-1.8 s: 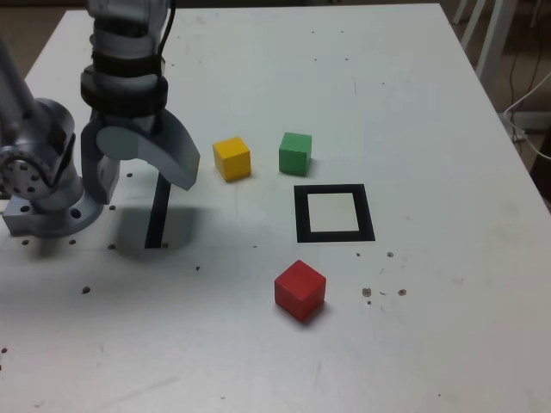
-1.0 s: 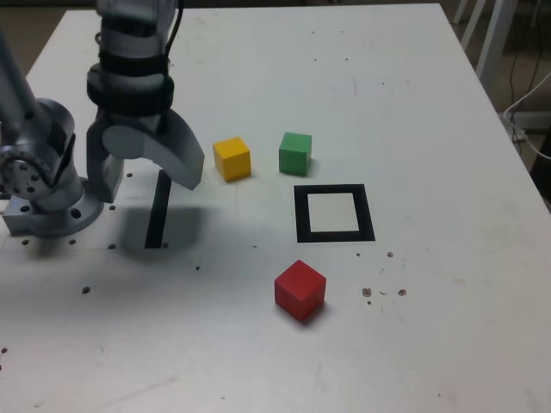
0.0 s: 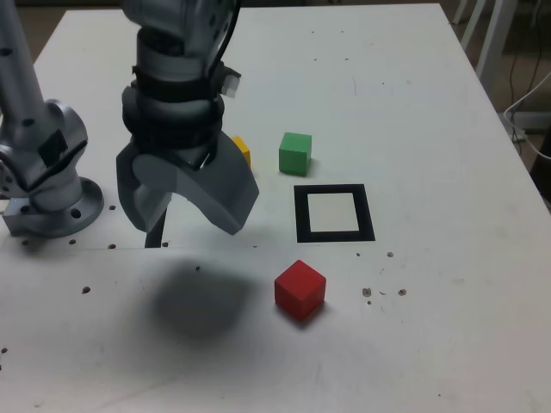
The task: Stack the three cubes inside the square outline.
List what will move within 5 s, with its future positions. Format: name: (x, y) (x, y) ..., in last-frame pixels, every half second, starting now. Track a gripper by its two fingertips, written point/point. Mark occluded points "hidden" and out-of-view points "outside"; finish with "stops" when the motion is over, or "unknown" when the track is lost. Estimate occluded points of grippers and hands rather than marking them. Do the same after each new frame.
red cube: (300, 290) (300, 290) (300, 290) hidden (300, 290) (300, 290) (300, 290) (294, 286) (296, 262) (312, 212) (320, 202)
gripper: (242, 247)/(159, 218) (263, 269)/(187, 229) (289, 296)/(217, 245) (304, 331)/(238, 268) (327, 332)/(264, 269) (321, 324)/(274, 279) (293, 306)/(275, 288) (291, 308)/(273, 290) (300, 280)/(279, 265) (322, 229)/(299, 219) (334, 211)/(311, 204)

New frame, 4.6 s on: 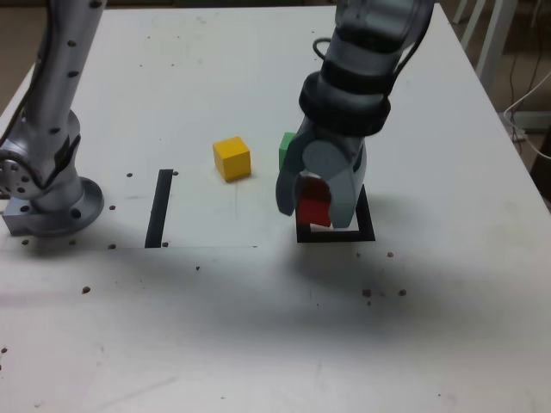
red cube: (315, 202) (321, 202) (326, 202) (331, 204) stops
gripper: (325, 223)/(302, 213) (336, 210)/(314, 204) (338, 217)/(316, 211) (376, 230)/(315, 214) (385, 229)/(311, 210) (336, 171)/(261, 161) (284, 159)/(211, 152) (253, 160)/(186, 151) (256, 176)/(195, 166) (235, 183)/(210, 178) (231, 181)/(213, 177)

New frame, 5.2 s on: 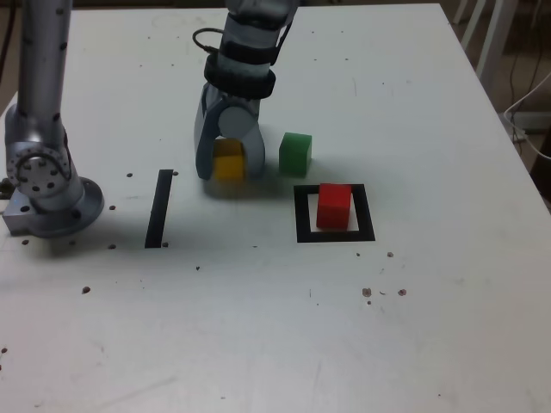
yellow cube: (228, 160) (256, 160) (285, 159) (311, 161) (326, 172) (333, 181) stops
gripper: (232, 180)/(213, 177) (255, 169)/(235, 165) (294, 171)/(273, 165) (319, 187)/(297, 181) (331, 197)/(310, 190) (338, 208)/(317, 201) (385, 223)/(311, 197) (382, 202)/(308, 179) (343, 154)/(272, 137) (327, 165)/(261, 145) (316, 177)/(267, 161)

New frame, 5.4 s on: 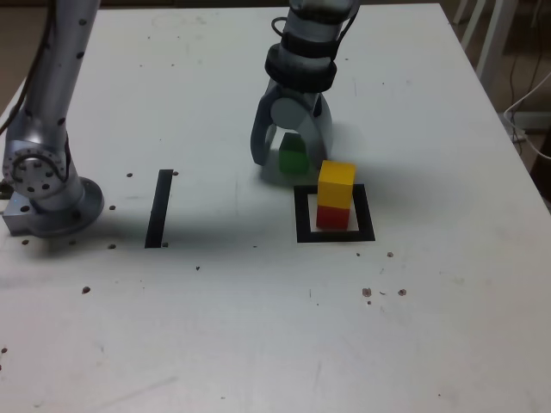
green cube: (295, 154) (288, 152) (292, 142) (312, 123) (331, 105) (332, 131) (329, 144) (328, 151) (326, 158) (331, 159) (332, 159)
gripper: (290, 169)/(272, 164) (290, 169)/(273, 163) (300, 158)/(281, 152) (320, 121)/(300, 115) (341, 125)/(319, 119) (341, 151)/(319, 144) (337, 165)/(315, 157) (338, 173)/(316, 165) (382, 194)/(306, 164) (387, 193)/(309, 163) (391, 187)/(311, 159)

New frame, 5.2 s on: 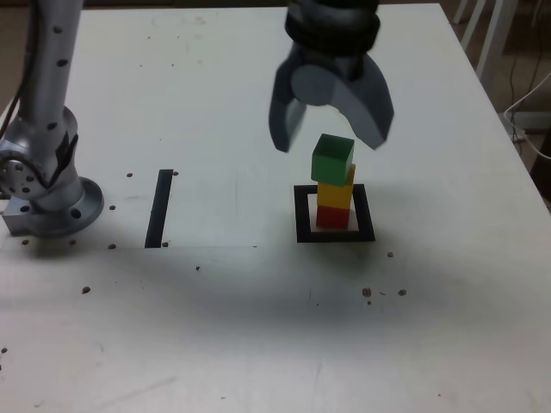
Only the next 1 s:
gripper: (376, 169)/(295, 142) (304, 145)/(226, 121) (255, 159)/(178, 138)

